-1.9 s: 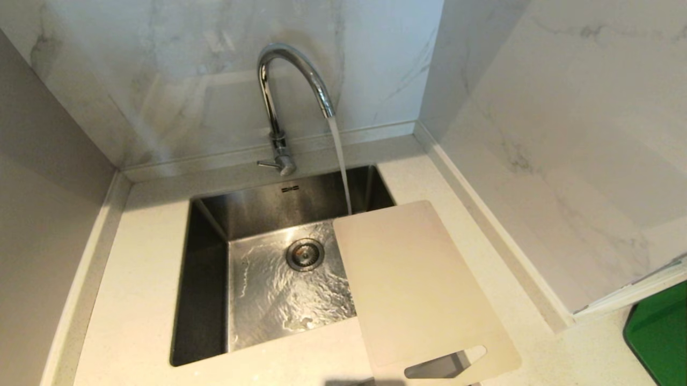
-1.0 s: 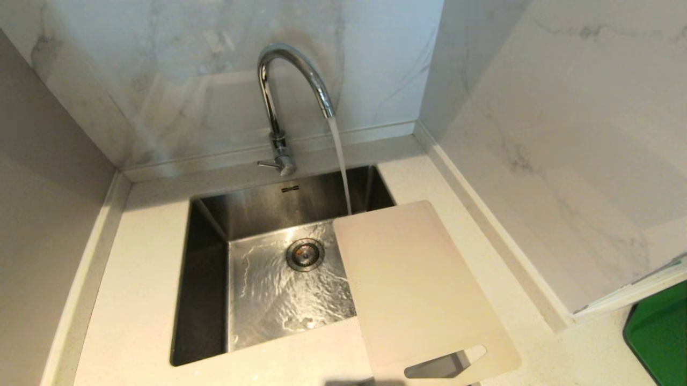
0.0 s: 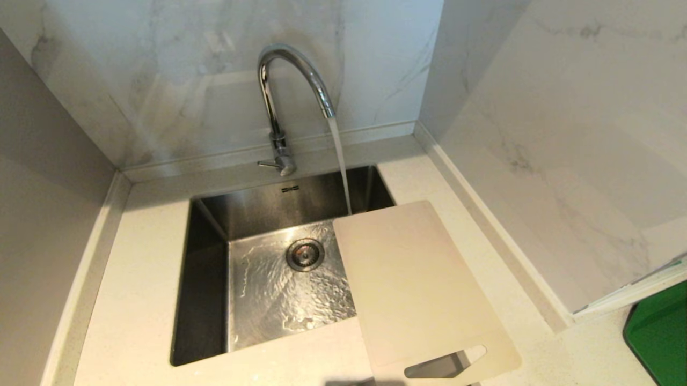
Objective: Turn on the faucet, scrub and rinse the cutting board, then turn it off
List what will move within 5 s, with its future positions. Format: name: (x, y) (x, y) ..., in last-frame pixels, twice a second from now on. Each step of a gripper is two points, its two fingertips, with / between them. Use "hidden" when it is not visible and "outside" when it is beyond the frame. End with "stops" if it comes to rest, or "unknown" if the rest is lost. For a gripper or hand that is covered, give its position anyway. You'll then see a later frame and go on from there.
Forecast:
robot's right gripper: outside outside outside outside outside outside outside (658, 303)/(659, 302) (611, 309)/(612, 308) (582, 368)/(588, 350) outside/(563, 322)

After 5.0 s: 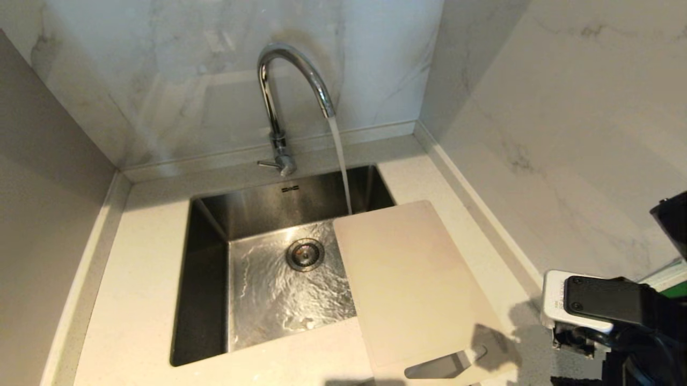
robot's right gripper: outside/(563, 322) (532, 371)/(518, 295) (521, 383)/(485, 306) outside/(477, 330) outside/(476, 360) outside/(473, 363) outside/(468, 366) outside/(459, 363) outside/(457, 367) outside/(458, 371) outside/(453, 376)

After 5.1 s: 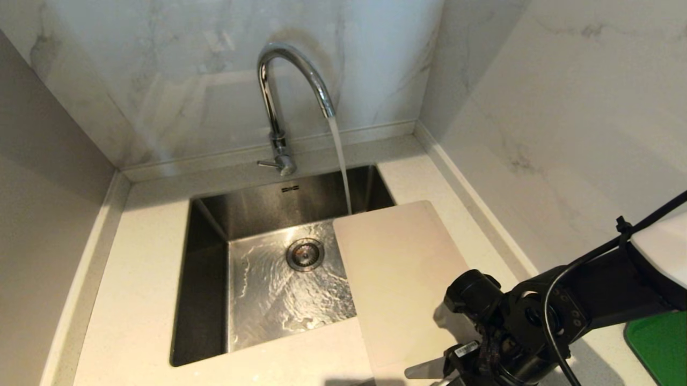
robot's right gripper: outside/(451, 377) outside/(453, 384) outside outside/(451, 382) outside/(449, 378) outside/(452, 382) outside/(446, 379) outside outside outside/(445, 385) outside

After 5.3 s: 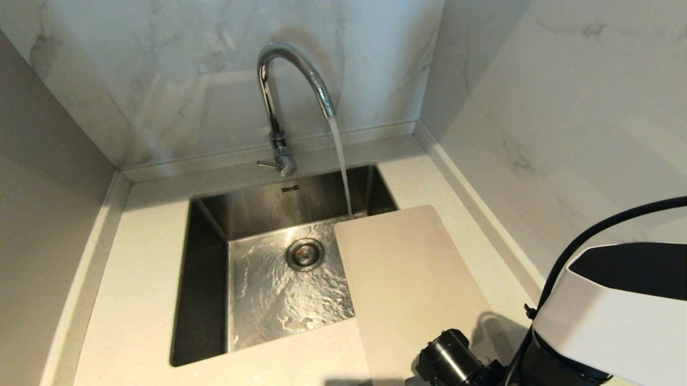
beige cutting board: (419, 308) (418, 308) (410, 317) (409, 319) (416, 315) (424, 311) (430, 314) (438, 322) (454, 320) (465, 314) (456, 310)
robot's right gripper: outside outside outside outside outside outside/(457, 385) outside/(458, 378) outside/(483, 383) (494, 372)/(489, 364) (503, 337)/(498, 331) (505, 332)/(499, 326)

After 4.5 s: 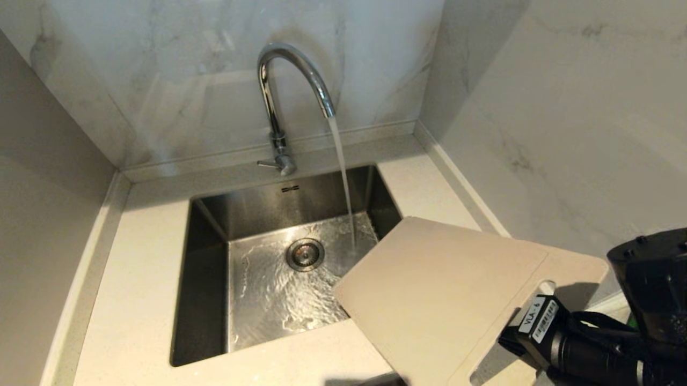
beige cutting board: (466, 314) (456, 311) (447, 307) (436, 305) (416, 302) (409, 293) (402, 283) (391, 276) (380, 277) (397, 282) (379, 271)
robot's right gripper: (503, 340)/(497, 334) (504, 333)/(499, 326) (499, 320)/(494, 314) (492, 312)/(487, 306) (479, 318)/(475, 313) (466, 314)/(462, 309) (470, 287)/(464, 283) (457, 269)/(452, 265) (444, 260)/(438, 257) (458, 268)/(452, 265) (442, 259)/(437, 257)

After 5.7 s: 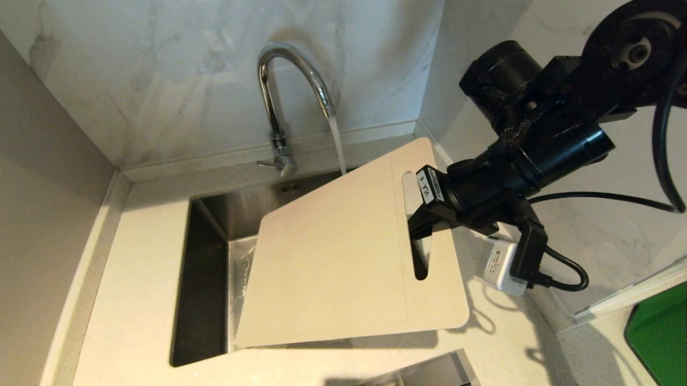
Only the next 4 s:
beige cutting board: (355, 255) (343, 253) (331, 251) (322, 251) (320, 252) (320, 251) (324, 243) (329, 231) (332, 224)
robot's right gripper: (410, 239)/(404, 237) (391, 234)/(386, 233) (384, 234)/(380, 232) (376, 241)/(372, 239) (374, 242)/(370, 240) (368, 243)/(364, 242) (377, 232)/(373, 230) (384, 224)/(381, 222) (380, 219)/(377, 217)

